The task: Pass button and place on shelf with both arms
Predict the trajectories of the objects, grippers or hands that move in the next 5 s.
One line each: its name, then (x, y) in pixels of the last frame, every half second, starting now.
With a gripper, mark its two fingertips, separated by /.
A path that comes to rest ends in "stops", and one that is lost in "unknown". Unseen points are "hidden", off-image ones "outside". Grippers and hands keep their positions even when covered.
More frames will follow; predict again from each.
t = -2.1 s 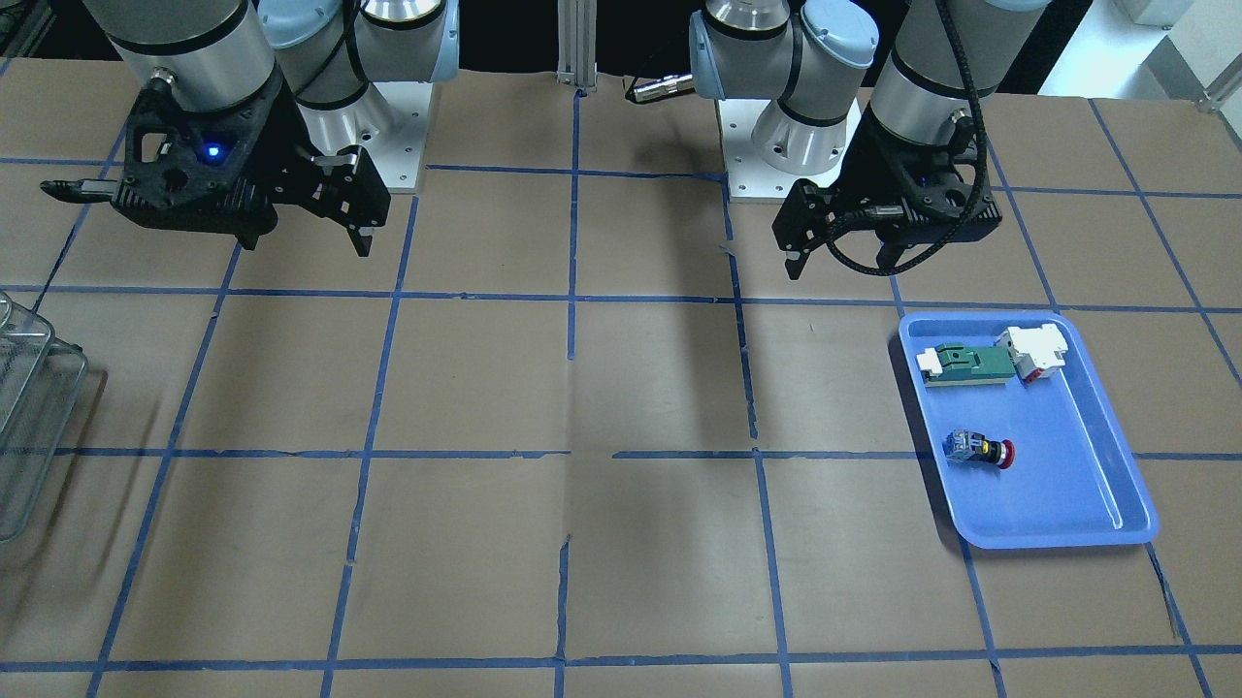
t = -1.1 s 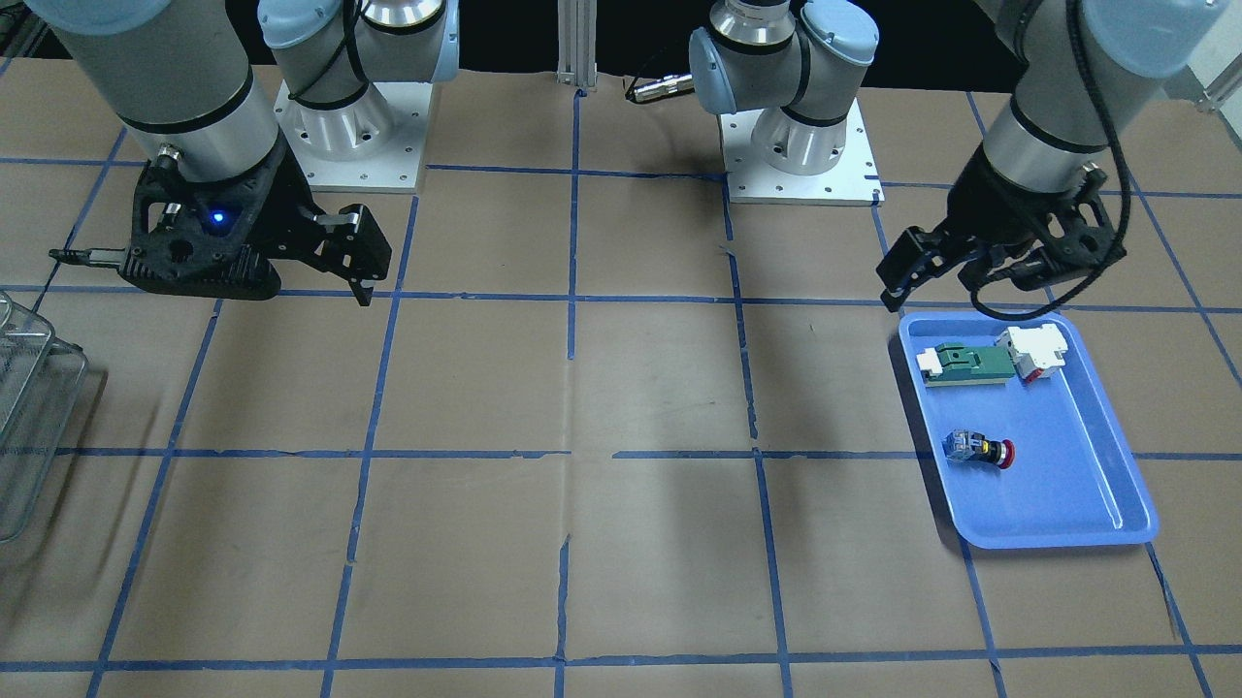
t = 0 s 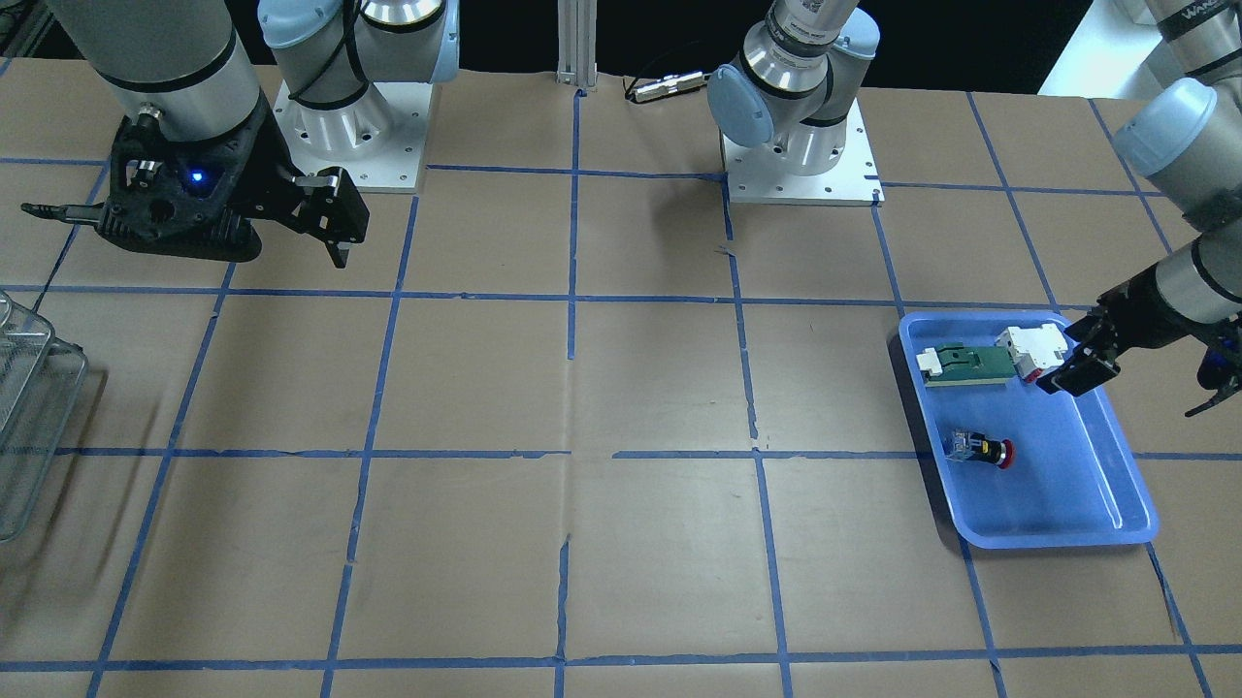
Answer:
red-capped push button: (980, 450) (980, 450) (981, 451) (981, 453) (978, 453) (907, 428) (827, 400) (703, 358) (578, 315) (465, 274) (444, 242)
robot's left gripper: (1065, 338)/(1040, 385) (1022, 383)/(1010, 436) (1001, 427)/(994, 480) (989, 447)/(985, 484) (993, 456)/(991, 479) (947, 435)/(945, 459) (814, 399)/(811, 425) (664, 353)/(660, 381) (549, 312)/(545, 342) (480, 275)/(477, 305) (454, 243)/(450, 273)
robot's right gripper: (339, 259)/(234, 249) (338, 257)/(234, 247) (337, 257)/(233, 247) (338, 258)/(233, 247) (336, 254)/(231, 244) (350, 231)/(246, 231) (392, 206)/(299, 251) (385, 192)/(322, 268) (403, 198)/(369, 279) (421, 194)/(397, 269) (420, 197)/(397, 272)

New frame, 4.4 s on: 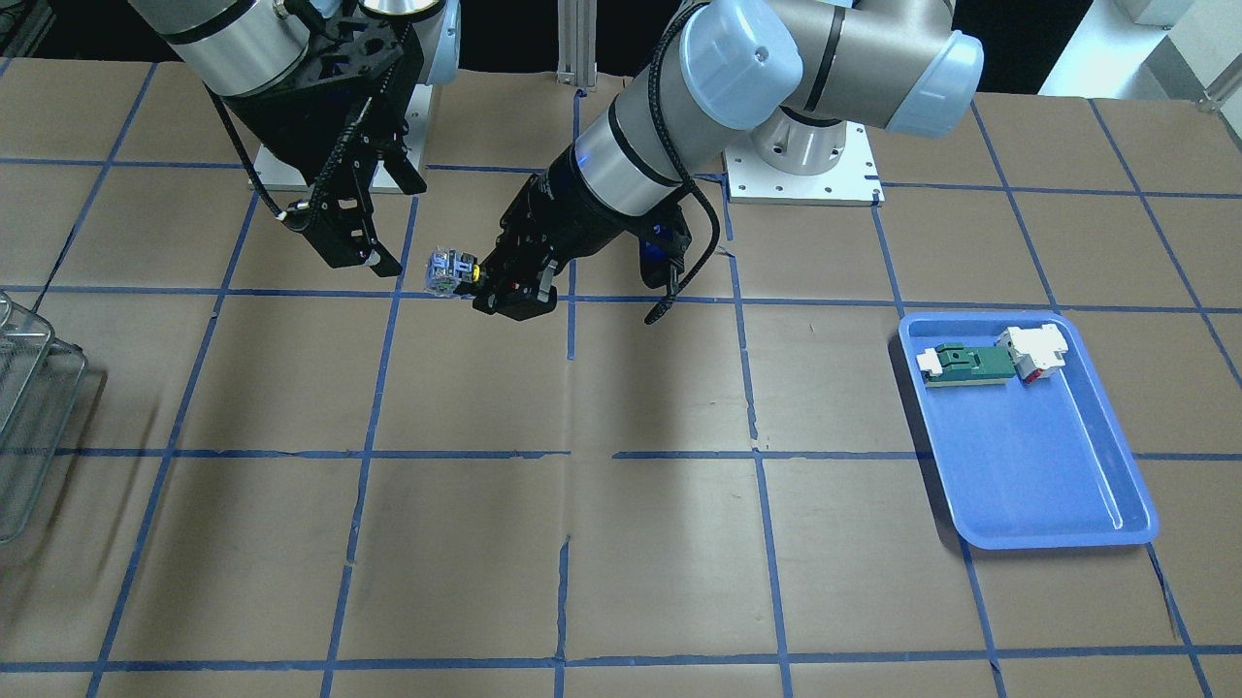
red-capped push button: (468, 277) (447, 246) (426, 214) (420, 205) (418, 201) (419, 202) (423, 205) (420, 210) (417, 219) (236, 274) hidden
robot's left gripper: (484, 278)/(482, 309) (456, 247)/(452, 277) (441, 217)/(435, 247) (438, 213)/(432, 243) (437, 212)/(431, 241) (437, 209)/(431, 238) (438, 210)/(432, 237) (449, 203)/(441, 251) (477, 214)/(472, 270) (518, 213)/(508, 269) (623, 208)/(596, 255)
robot's right gripper: (420, 193)/(396, 269) (421, 197)/(397, 271) (419, 200)/(395, 274) (421, 191)/(396, 266) (419, 169)/(394, 242) (420, 157)/(394, 226) (417, 183)/(407, 211) (417, 186)/(407, 212) (406, 194)/(396, 220) (243, 241)/(223, 267) (10, 324)/outside

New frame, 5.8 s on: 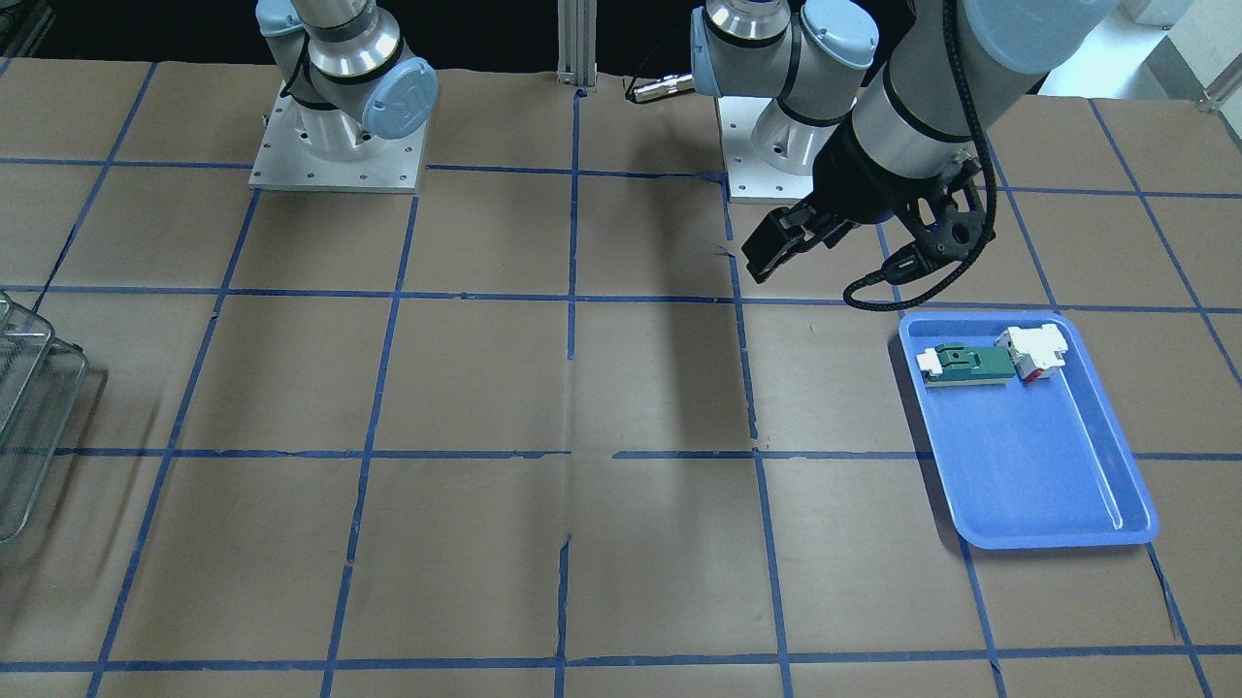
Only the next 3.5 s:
robot's left gripper: (858, 251)/(781, 277) (893, 289)/(804, 297) (896, 301)/(805, 306) (896, 300)/(805, 304) stops
robot's right gripper: outside outside outside (100, 273)/outside (297, 240)/(188, 260) (360, 231)/(254, 238) stops

